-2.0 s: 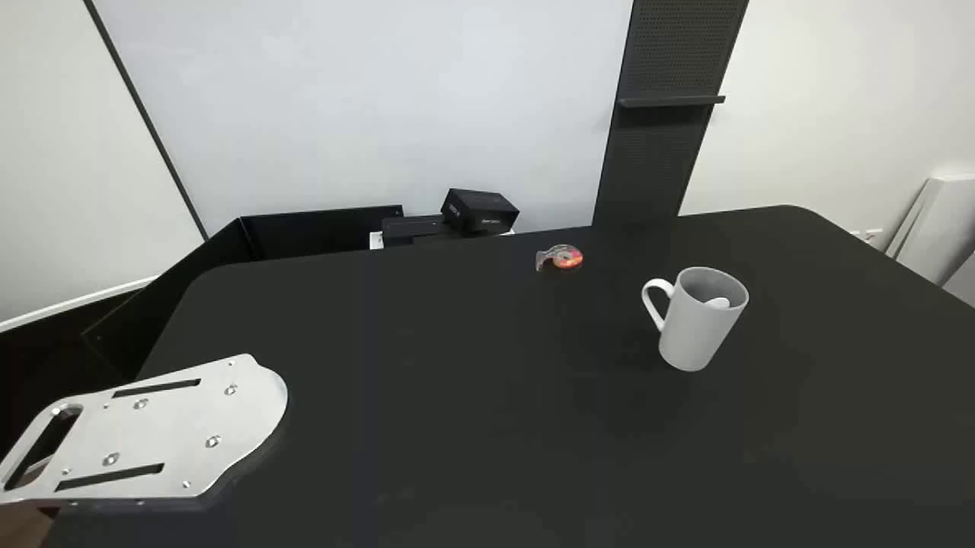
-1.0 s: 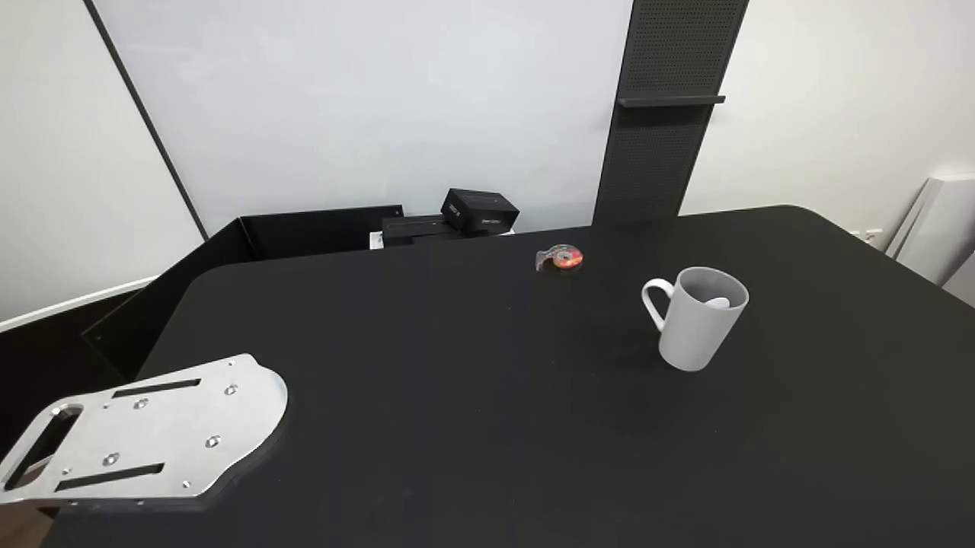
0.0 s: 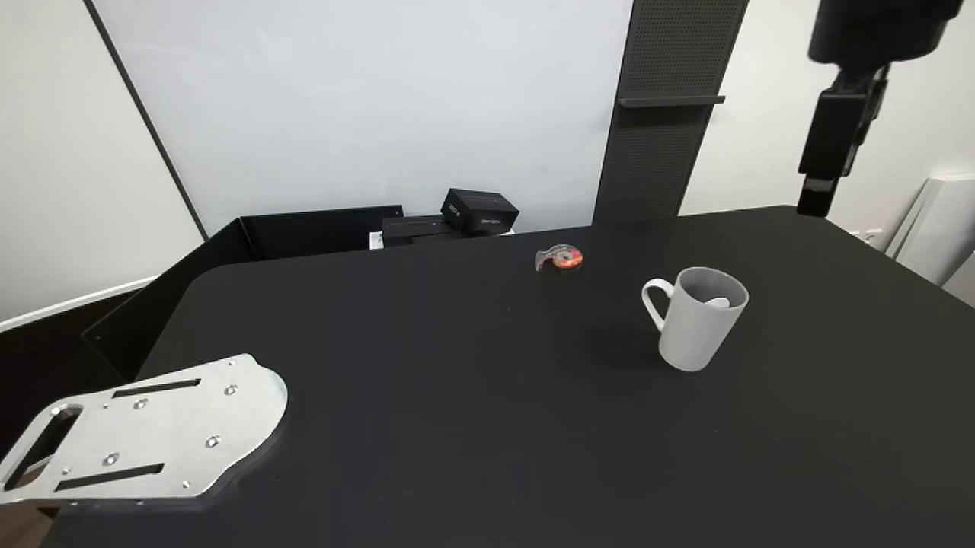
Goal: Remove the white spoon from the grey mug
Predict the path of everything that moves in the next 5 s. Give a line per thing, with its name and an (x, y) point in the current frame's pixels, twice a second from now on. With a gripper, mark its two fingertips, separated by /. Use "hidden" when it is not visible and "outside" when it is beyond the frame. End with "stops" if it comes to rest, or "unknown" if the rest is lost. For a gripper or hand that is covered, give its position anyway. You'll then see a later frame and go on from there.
gripper: (831, 174)/(811, 211) (756, 187)/(759, 228) (740, 195)/(753, 240) (743, 210)/(757, 255) (743, 210)/(758, 254) (741, 218)/(755, 263) (730, 235)/(742, 279) (718, 244)/(729, 290) (718, 259)/(729, 307) (724, 269)/(735, 317) (727, 270)/(737, 319)

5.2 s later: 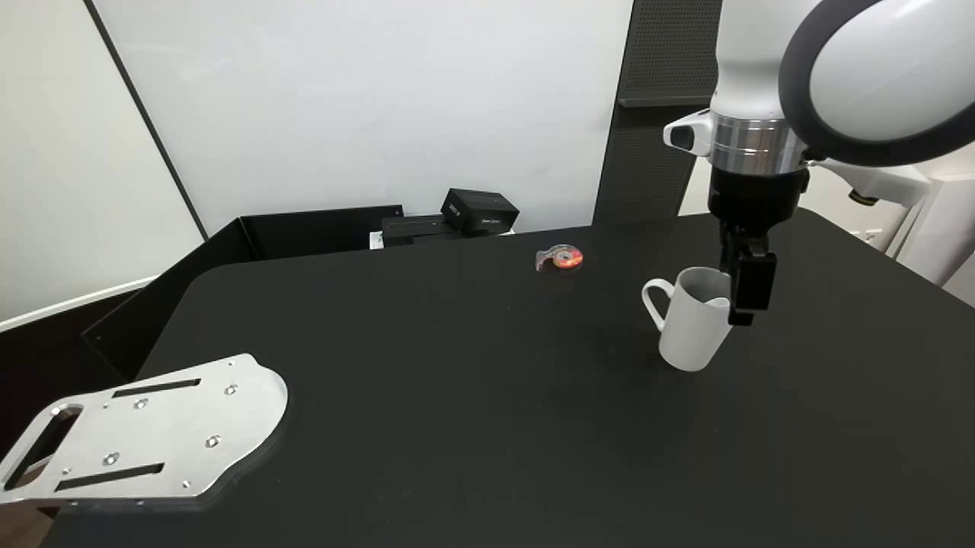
white plastic spoon: (705, 321) (705, 321) (705, 321) (705, 321) (705, 317) (705, 314) (710, 270) (716, 215) (733, 239) (751, 269) (762, 300)
grey mug: (698, 318) (698, 318) (698, 318) (698, 318) (702, 318) (705, 318) (704, 307) (702, 293) stops
gripper: (728, 271)/(737, 320) (729, 273)/(739, 321) (728, 278)/(738, 326) (729, 299)/(734, 323) (729, 311)/(730, 314) (725, 303)/(726, 304) (732, 250)/(732, 252) (732, 201)/(732, 202) (753, 172)/(753, 173) (798, 237)/(798, 238) (759, 289)/(759, 291)

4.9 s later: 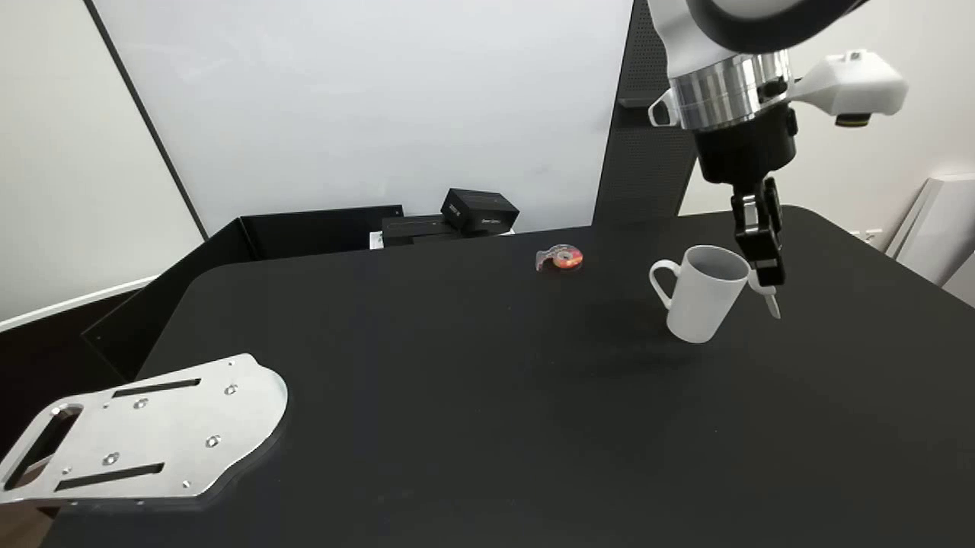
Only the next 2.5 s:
white plastic spoon: (765, 291) (753, 327) (742, 362) (736, 389) stops
gripper: (771, 280)/(771, 281) (745, 324)/(745, 325) (738, 360)/(738, 362) (712, 335)/(703, 357) (685, 292)/(644, 322) (668, 281)/(612, 299)

